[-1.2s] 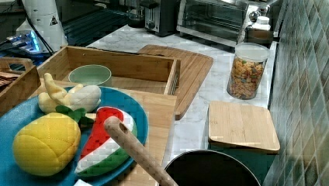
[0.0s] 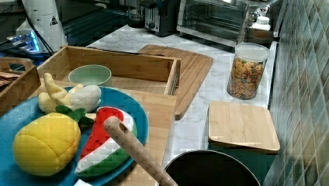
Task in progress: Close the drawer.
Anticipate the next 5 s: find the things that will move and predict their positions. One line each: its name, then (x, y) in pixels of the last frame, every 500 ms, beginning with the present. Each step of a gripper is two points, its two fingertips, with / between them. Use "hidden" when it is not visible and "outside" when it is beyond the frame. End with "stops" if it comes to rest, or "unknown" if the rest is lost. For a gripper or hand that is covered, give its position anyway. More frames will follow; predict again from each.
wooden drawer: (109, 76) (109, 76) (109, 76) (109, 76) (109, 77) (108, 78) (106, 81) (100, 89) (97, 94) hidden hidden
light green bowl: (90, 78) (90, 78) (90, 78) (89, 78) (89, 79) (88, 80) (85, 83) hidden hidden hidden hidden
robot gripper: outside outside (137, 44)/(138, 43) (134, 46)/(135, 45) (129, 50)/(131, 48) (124, 54)/(126, 52) (123, 59)/(124, 57) (122, 67)/(124, 65) (119, 75)/(120, 73) (115, 82)/(117, 80) (111, 90)/(113, 88)

